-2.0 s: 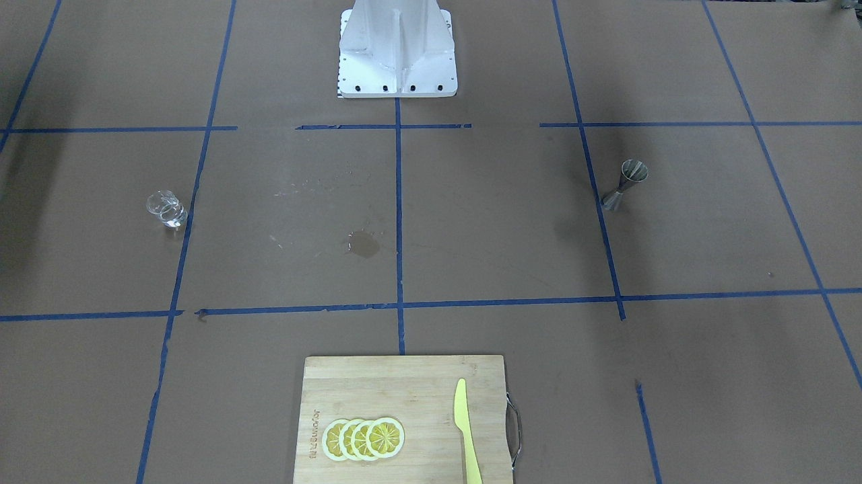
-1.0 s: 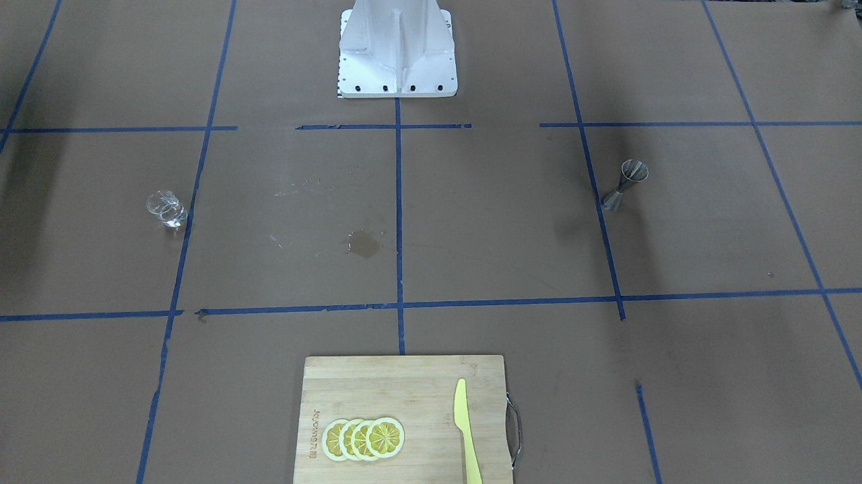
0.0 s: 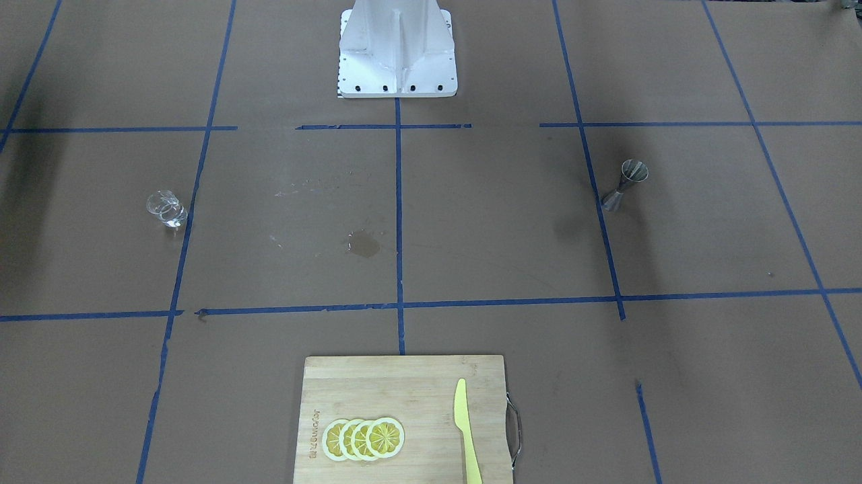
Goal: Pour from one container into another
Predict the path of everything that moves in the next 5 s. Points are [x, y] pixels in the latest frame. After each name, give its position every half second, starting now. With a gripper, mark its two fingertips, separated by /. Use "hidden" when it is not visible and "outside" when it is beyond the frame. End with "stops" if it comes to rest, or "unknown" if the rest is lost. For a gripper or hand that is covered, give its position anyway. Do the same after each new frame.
robot's left gripper: outside outside outside/[803, 200] [831, 171]/[763, 154] [772, 167]/[710, 156] [715, 169]/[662, 161] [672, 170]/[626, 159] [663, 174]/[618, 164] [656, 180]/[612, 172] [649, 186]/[605, 179] [648, 188]/[604, 182]

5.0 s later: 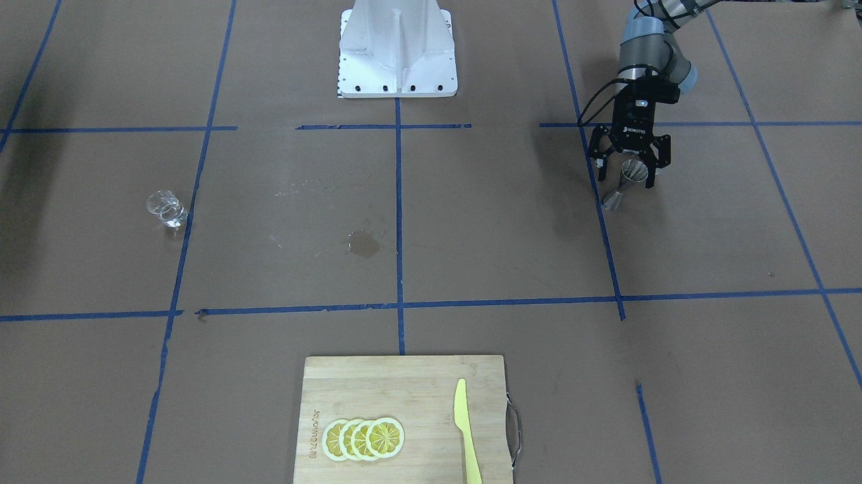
steel jigger: [625, 184] [625, 184] [625, 184] [625, 184] [625, 184] [627, 183] [631, 177] [630, 172] [615, 168] [564, 174] [514, 180]
robot's left gripper: [648, 189]/[604, 182] [641, 192]/[597, 185] [635, 194]/[597, 188] [639, 194]/[601, 187] [638, 195]/[604, 188] [626, 197]/[617, 195] [627, 195]/[617, 193] [631, 183]/[621, 180] [619, 184]/[609, 179] [595, 183]/[587, 176] [514, 193]/[511, 183]

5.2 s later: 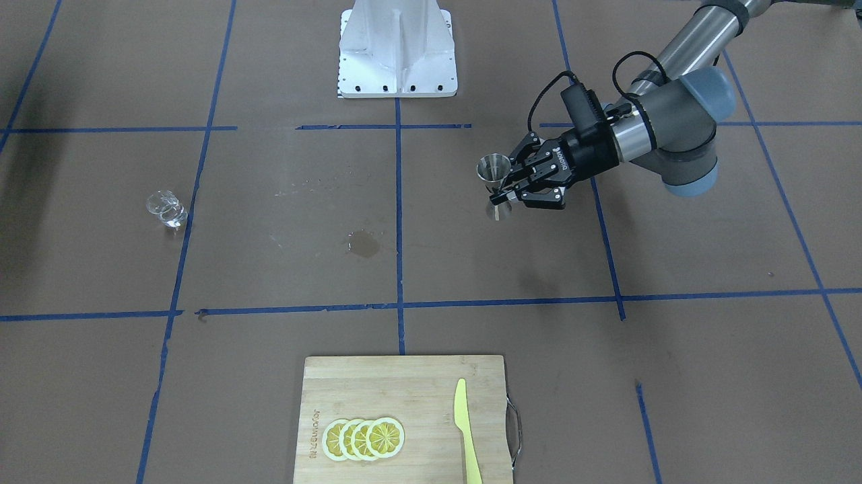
steel jigger: [496, 183] [444, 181] [395, 180] stops
robot's left gripper: [489, 200]/[486, 191] [427, 204]/[425, 194] [394, 197]/[392, 187] stops
robot's right gripper: outside outside outside outside [23, 153]/outside [109, 164]/[54, 162] [122, 158]/[68, 158] [147, 170]/[94, 169] [173, 191]/[121, 190] [178, 201]/[127, 198] [181, 208]/[131, 205]

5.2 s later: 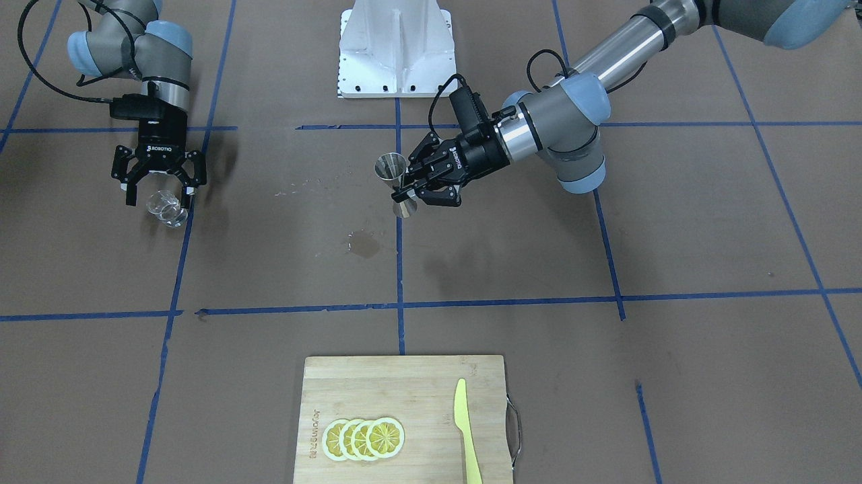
clear glass measuring cup: [167, 210] [167, 210] [167, 210] [167, 210] [167, 210] [167, 209] [169, 205] [163, 204] [167, 203] [198, 198] [241, 187]
robot's right gripper: [183, 209]/[133, 206] [186, 216]/[137, 212] [183, 219]/[139, 215] [184, 219]/[139, 215] [185, 218]/[141, 215] [183, 219]/[147, 217] [180, 217]/[154, 215] [180, 215]/[153, 213] [170, 215]/[140, 214] [218, 216]/[187, 217] [249, 215]/[216, 219]

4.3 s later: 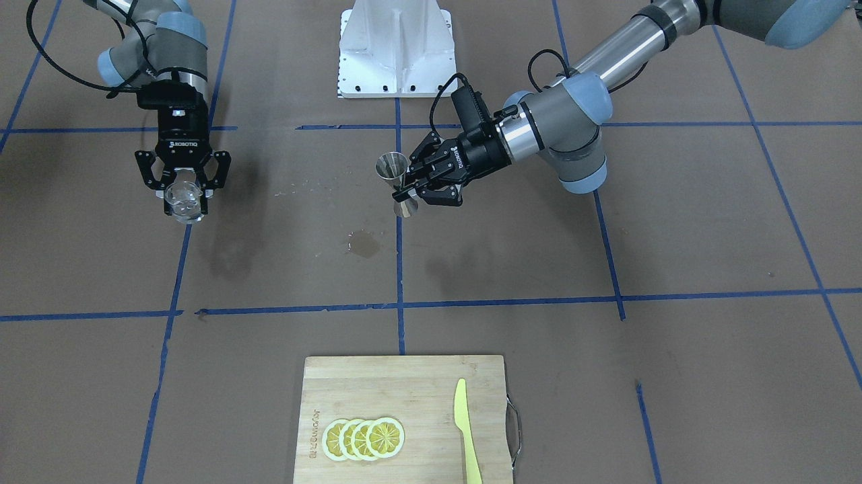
clear glass measuring cup: [185, 202] [227, 190] [270, 179] [303, 171] [325, 166] [347, 160] [353, 162] stops
robot's right gripper: [200, 214]/[169, 215] [239, 219]/[207, 222] [285, 197]/[251, 199] [317, 185]/[284, 183] [337, 176]/[306, 173] [354, 176]/[327, 172] [360, 179]/[335, 175] [359, 179]/[335, 175] [361, 176]/[339, 170] [363, 172]/[345, 164] [359, 171]/[345, 163]

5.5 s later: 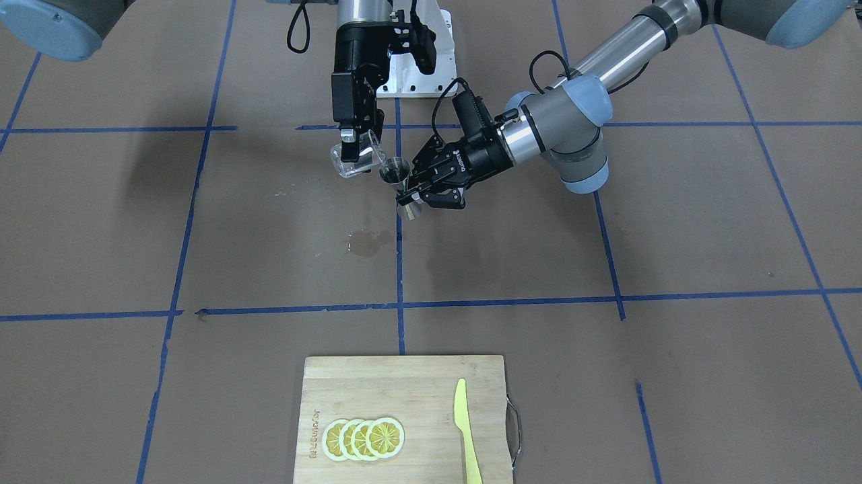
clear glass measuring cup: [357, 156] [359, 154] [362, 153] [364, 151] [366, 149] [364, 147] [350, 142] [315, 150] [264, 169] [219, 189] [189, 213]
robot's right gripper: [360, 171]/[348, 162] [360, 171]/[349, 162] [365, 170]/[355, 160] [367, 170]/[357, 160] [369, 167]/[358, 157] [375, 163]/[358, 153] [366, 154]/[336, 152] [336, 163]/[300, 165] [285, 180]/[250, 182] [235, 202]/[203, 204] [199, 228]/[170, 230]

